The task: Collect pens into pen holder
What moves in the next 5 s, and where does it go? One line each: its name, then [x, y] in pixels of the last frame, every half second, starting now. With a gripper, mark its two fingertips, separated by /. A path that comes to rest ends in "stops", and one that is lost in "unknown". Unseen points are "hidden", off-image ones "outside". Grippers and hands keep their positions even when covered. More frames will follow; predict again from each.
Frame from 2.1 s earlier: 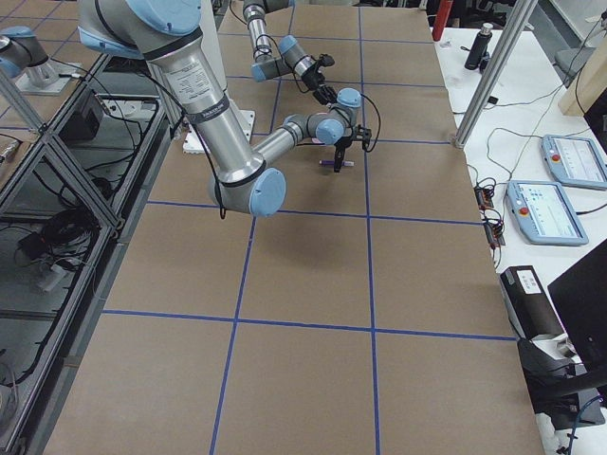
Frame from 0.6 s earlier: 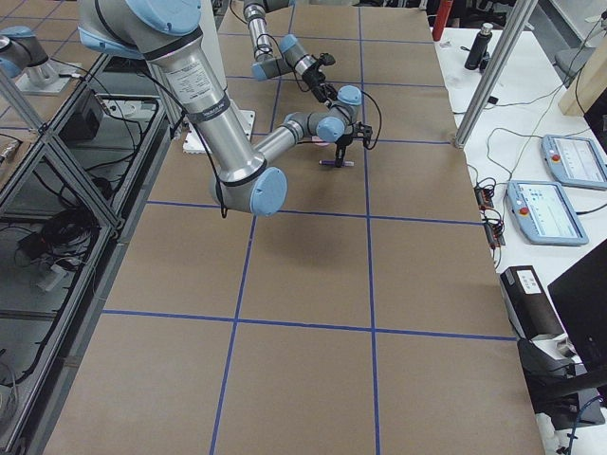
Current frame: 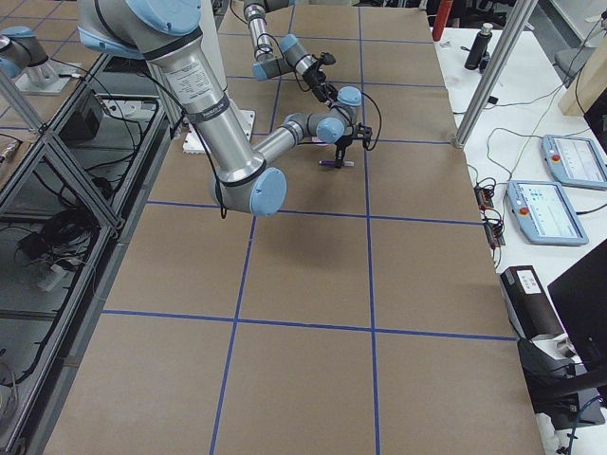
purple pen: [337, 163] [342, 154] [347, 146] [352, 135] [352, 116] [353, 97] [345, 93] [338, 97] [335, 101] [333, 105] [330, 111]
robot's left gripper: [340, 109]/[333, 112] [341, 110]/[334, 112] [346, 106]/[339, 108] [359, 88]/[353, 90] [368, 62]/[365, 64] stops
robot's right gripper: [339, 161]/[338, 168] [338, 162]/[338, 165] [345, 155]/[344, 158] [355, 133]/[355, 137] [368, 109]/[368, 112] [360, 91]/[361, 94] [343, 91]/[345, 94] [339, 96]/[341, 99] [338, 103]/[340, 106] [334, 106]/[336, 109] [332, 108]/[334, 111]

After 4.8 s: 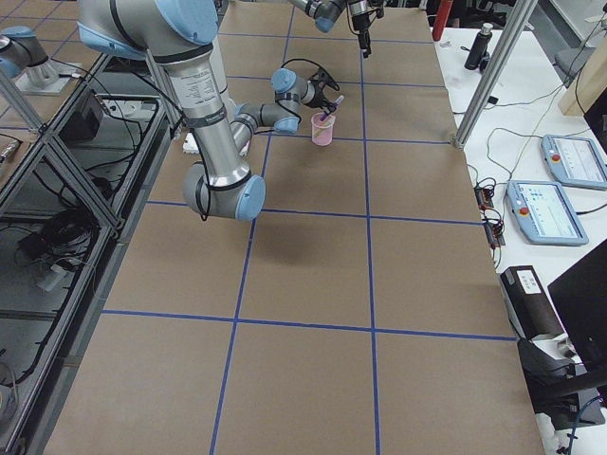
purple pen: [332, 108] [328, 115] [324, 120] stops
robot's left gripper: [367, 59]/[364, 62] [367, 59]/[365, 63] [369, 59]/[366, 62] [373, 52]/[371, 55] [380, 31]/[376, 35] [379, 11]/[374, 18] outside/[370, 5] outside outside/[350, 1] outside outside
robot's right gripper: [332, 107]/[335, 110] [329, 107]/[333, 111] [324, 97]/[334, 110] [333, 87]/[345, 104] [355, 102]/[364, 122] [357, 166]/[368, 187] [337, 231]/[345, 256] [329, 284]/[329, 314] [326, 282]/[323, 314] [323, 295]/[320, 329] [329, 292]/[326, 327]

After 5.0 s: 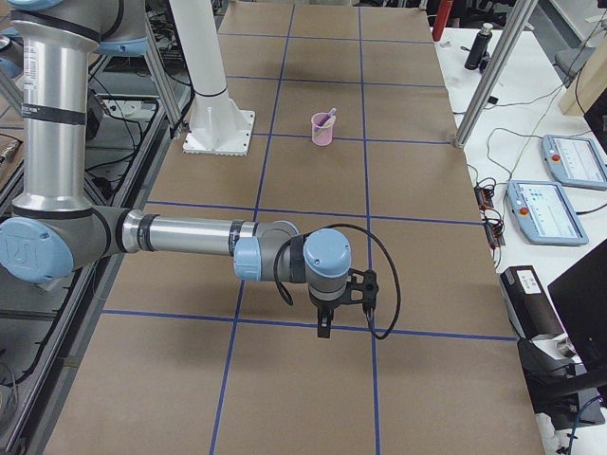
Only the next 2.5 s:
robot's right gripper: [328, 294]/[325, 329] [330, 275]/[327, 309] [328, 268]/[324, 302] stops

